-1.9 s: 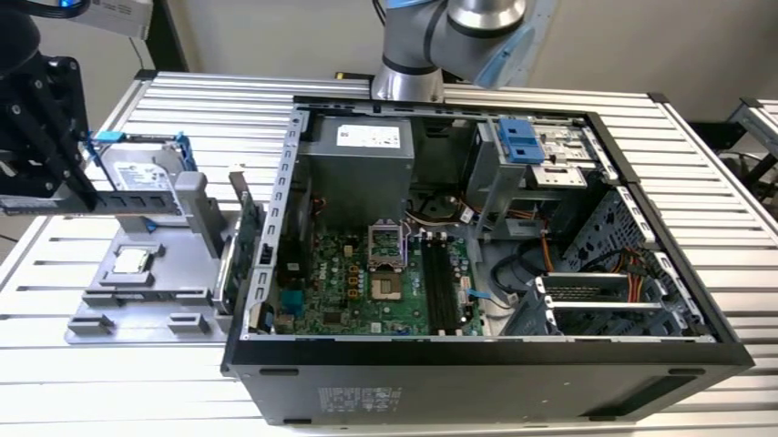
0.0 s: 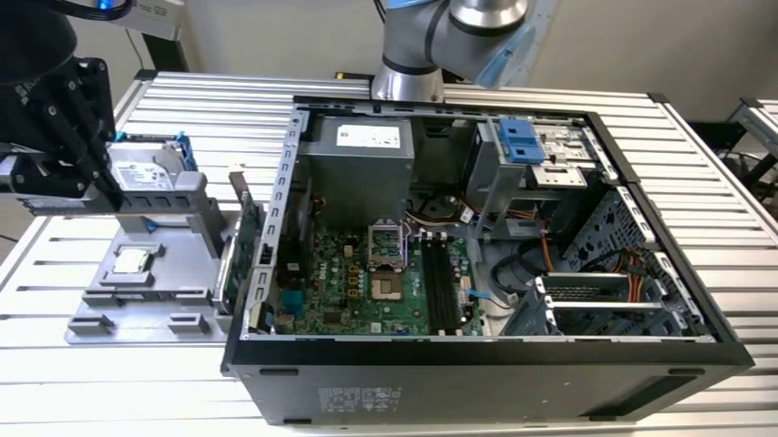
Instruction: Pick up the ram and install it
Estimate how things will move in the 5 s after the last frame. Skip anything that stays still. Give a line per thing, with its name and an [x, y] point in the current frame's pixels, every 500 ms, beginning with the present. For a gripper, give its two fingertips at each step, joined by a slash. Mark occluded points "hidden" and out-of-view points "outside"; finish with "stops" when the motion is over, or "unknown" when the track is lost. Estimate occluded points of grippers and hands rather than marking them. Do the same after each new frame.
RAM stick: [113, 203] [121, 203] [127, 203] [132, 204] [136, 204] [139, 204] [144, 204] [149, 204] [157, 204] [162, 204] [167, 204]
gripper: [109, 204]/[109, 204] [118, 204]/[118, 204] [124, 204]/[124, 204] [127, 204]/[127, 204] [131, 204]/[131, 204] [134, 204]/[134, 204] [137, 204]/[137, 204] [144, 205]/[144, 205] [150, 205]/[150, 205] [156, 205]/[156, 205] [161, 205]/[161, 205]

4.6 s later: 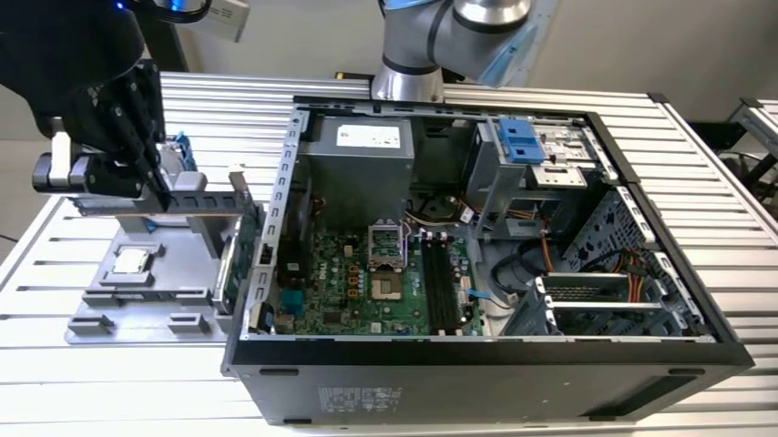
RAM stick: [163, 204] [167, 204] [173, 204] [179, 204] [187, 204] [193, 204] [199, 204] [204, 204] [210, 204] [216, 204] [224, 204]
gripper: [157, 205]/[157, 205] [162, 205]/[162, 205] [167, 205]/[167, 205] [173, 205]/[173, 205] [181, 205]/[181, 205] [188, 205]/[188, 205] [194, 205]/[194, 205] [199, 205]/[199, 205] [204, 205]/[204, 205] [210, 205]/[210, 205] [219, 205]/[219, 205]

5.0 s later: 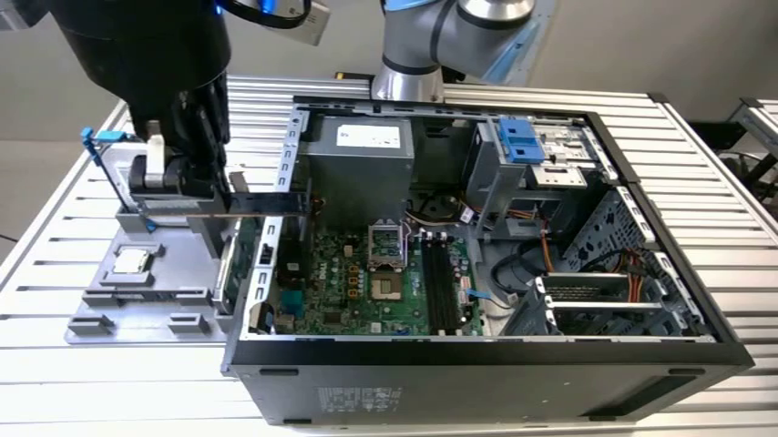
RAM stick: [224, 204] [241, 204] [259, 205] [276, 205] [284, 205] [294, 205] [305, 205] [317, 205] [330, 205] [343, 205] [358, 205]
gripper: [219, 205]/[219, 205] [241, 205]/[241, 205] [262, 206]/[262, 206] [272, 206]/[272, 206] [279, 206]/[279, 206] [290, 206]/[290, 206] [301, 206]/[301, 206] [314, 206]/[314, 206] [326, 206]/[326, 206] [341, 206]/[341, 206] [355, 206]/[355, 206]

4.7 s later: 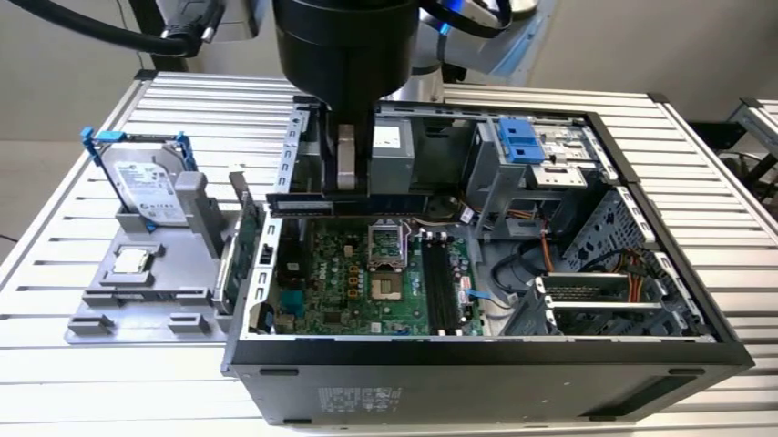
RAM stick: [349, 205] [363, 205] [379, 205] [395, 205] [411, 205] [425, 205] [440, 205] [454, 205] [467, 205] [472, 203] [480, 202]
gripper: [346, 206]/[346, 206] [361, 206]/[361, 206] [377, 207]/[377, 207] [392, 207]/[392, 207] [406, 207]/[406, 207] [422, 207]/[422, 207] [439, 207]/[439, 207] [456, 207]/[456, 207] [458, 207]/[458, 207] [462, 205]/[462, 205] [473, 203]/[473, 203]

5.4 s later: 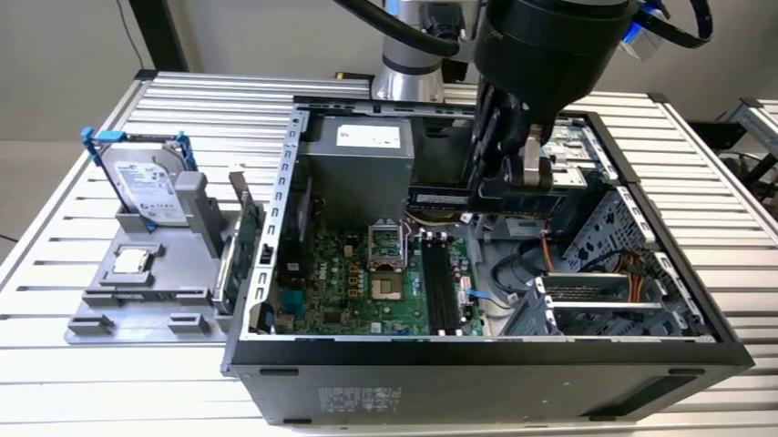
RAM stick: [486, 200] [487, 199] [487, 198] [485, 193] [481, 182] [477, 172] [473, 162] [471, 155] stops
gripper: [479, 203]/[479, 203] [479, 202]/[479, 202] [479, 202]/[479, 202] [478, 196]/[478, 196] [474, 183]/[474, 183] [471, 173]/[471, 173] [467, 164]/[467, 164] [464, 154]/[464, 154] stops

